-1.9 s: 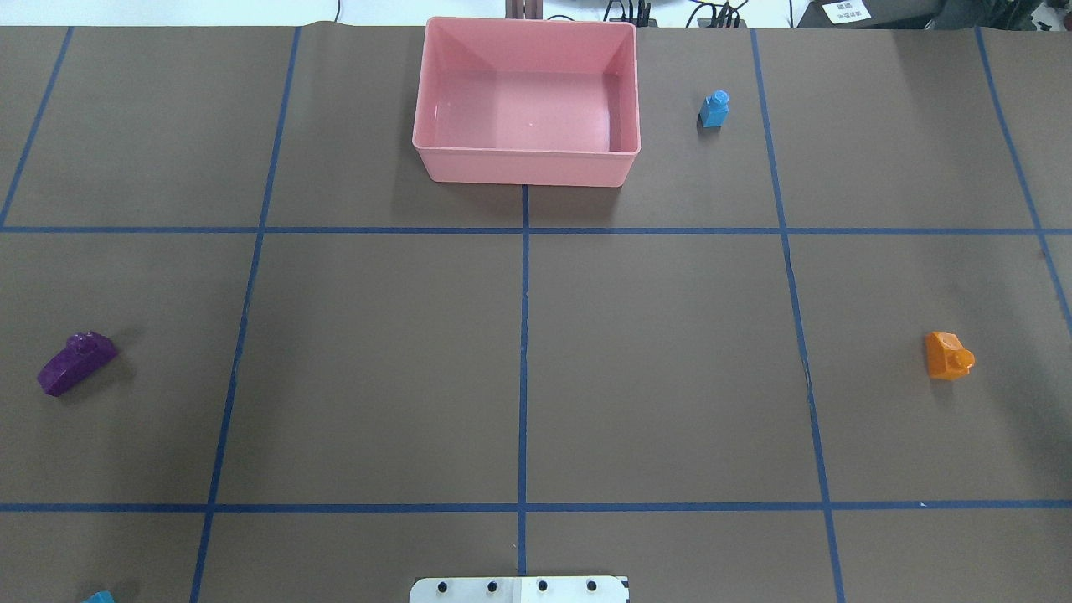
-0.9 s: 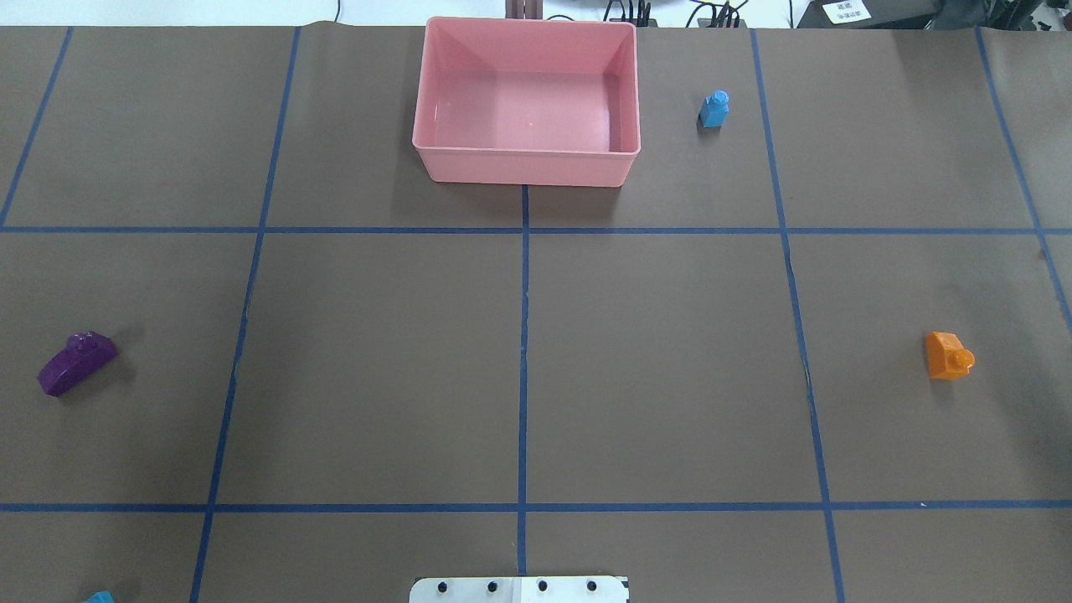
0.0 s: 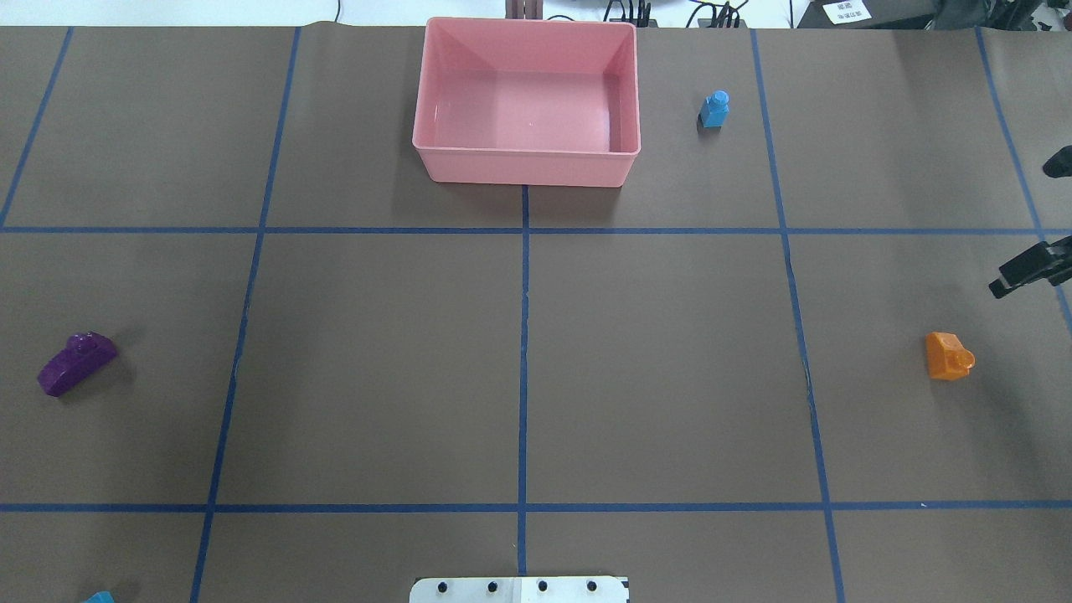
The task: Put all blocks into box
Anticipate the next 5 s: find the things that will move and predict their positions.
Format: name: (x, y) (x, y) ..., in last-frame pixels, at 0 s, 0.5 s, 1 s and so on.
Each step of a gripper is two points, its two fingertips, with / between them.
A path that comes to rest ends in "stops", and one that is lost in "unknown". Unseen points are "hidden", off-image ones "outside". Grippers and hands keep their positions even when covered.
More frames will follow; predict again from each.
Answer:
orange block: (948, 355) (948, 355) (945, 355) (917, 347) (784, 248) (657, 157) (583, 147) (544, 136) (541, 143) stops
purple block: (77, 363) (77, 363) (77, 363) (77, 363) (77, 363) (77, 363) (77, 363) (105, 355) (244, 267) (385, 149) (456, 74)
robot's left gripper: outside outside outside outside/(29, 325) (33, 316)/(71, 359) (47, 329)/(82, 370) (62, 337)/(92, 374) (107, 338)/(120, 352) (251, 257)/(269, 266) (387, 120)/(410, 123) (453, 51)/(476, 50)
robot's right gripper: (1003, 293)/(1055, 281) (931, 331)/(990, 328) (918, 347)/(975, 345) (907, 339)/(930, 339) (801, 244)/(824, 247) (649, 143)/(672, 149) (568, 128)/(590, 136) (539, 128)/(560, 136) (536, 90)/(580, 108) (627, 38)/(683, 65) (729, 67)/(784, 87)

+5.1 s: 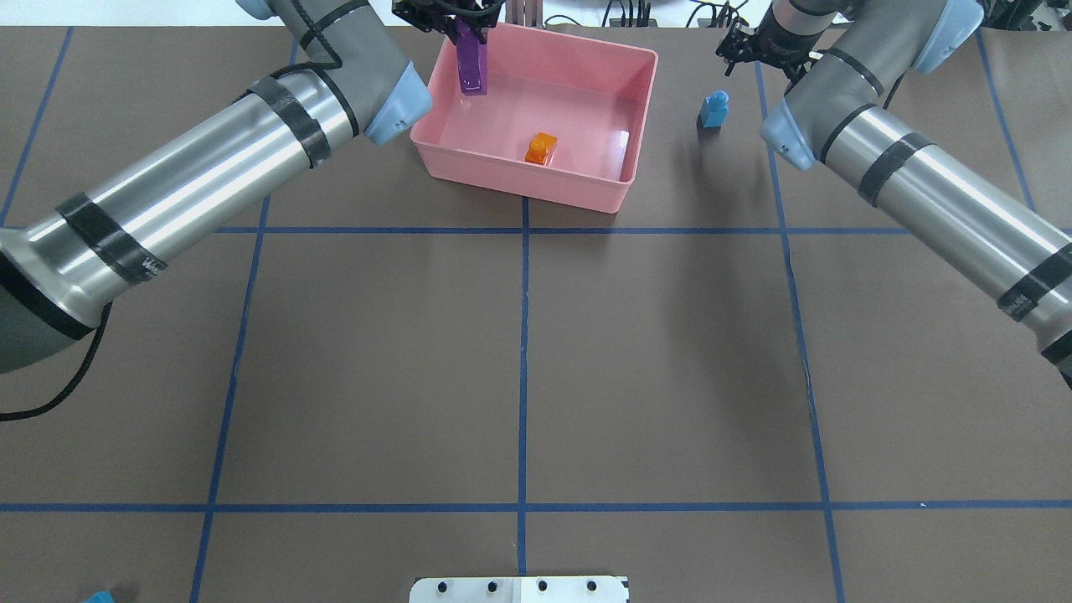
purple block: (471, 57) (489, 70) (508, 83) (521, 92) stops
small blue block: (714, 111) (722, 98) (730, 84) (730, 44) (620, 61) hidden (586, 141) stops
robot's left gripper: (463, 41)/(486, 41) (471, 31)/(532, 28) (475, 23)/(538, 19) (442, 40)/(504, 34) (308, 141)/(364, 141) (184, 262)/(238, 270) (90, 392)/(143, 419) (45, 483)/(90, 523) (51, 566)/outside outside outside
robot's right gripper: (729, 75)/(782, 95) (707, 104)/(754, 126) (711, 112)/(738, 124) (717, 43)/(737, 53) (601, 41)/(622, 53) (550, 59)/(598, 85) (675, 95)/(741, 116) (927, 239)/(1000, 242) (1048, 338)/outside (1068, 360)/outside outside

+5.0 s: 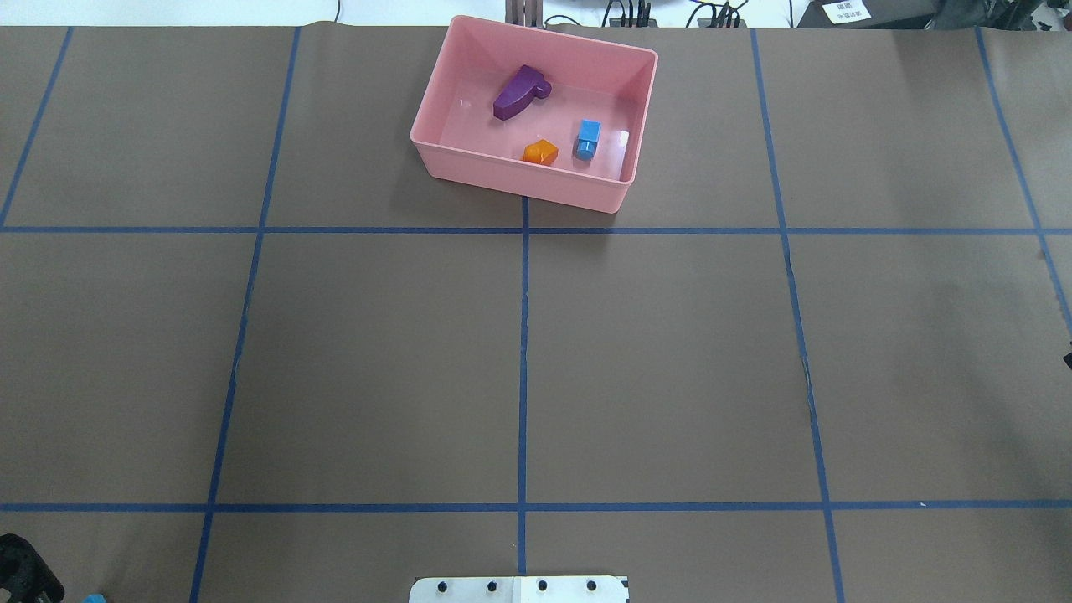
long blue block: (94, 600) (136, 592) (263, 466) (356, 328) (426, 222) (482, 148) (534, 79) (533, 89) (557, 99) stops
robot's left gripper: outside outside (253, 473)/(268, 482) (360, 300)/(379, 304) (403, 238)/(423, 240) (476, 139)/(497, 137) (522, 63)/(541, 59) (498, 49)/(544, 37) (466, 60)/(528, 43) (408, 82)/(471, 71) (272, 82)/(338, 93)
robot's right gripper: outside outside outside outside outside outside outside outside outside outside (858, 130)/(882, 134)

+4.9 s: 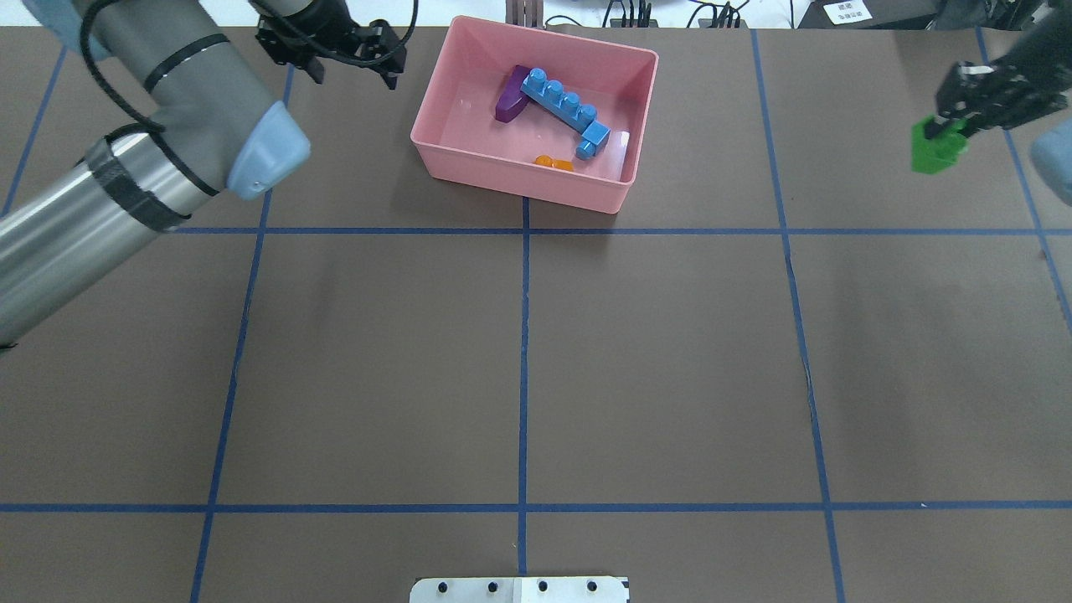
green block: (938, 144) (714, 133) (600, 106) (555, 124) (519, 137) stops
robot's left gripper: (321, 77)/(388, 83) (141, 83)/(205, 101) outside/(65, 101) outside outside outside outside outside outside outside outside
robot's right gripper: (930, 139)/(954, 144) (689, 129)/(713, 134) (594, 98)/(616, 105) (622, 57)/(679, 79) (867, 119)/(928, 135) outside outside outside outside outside outside

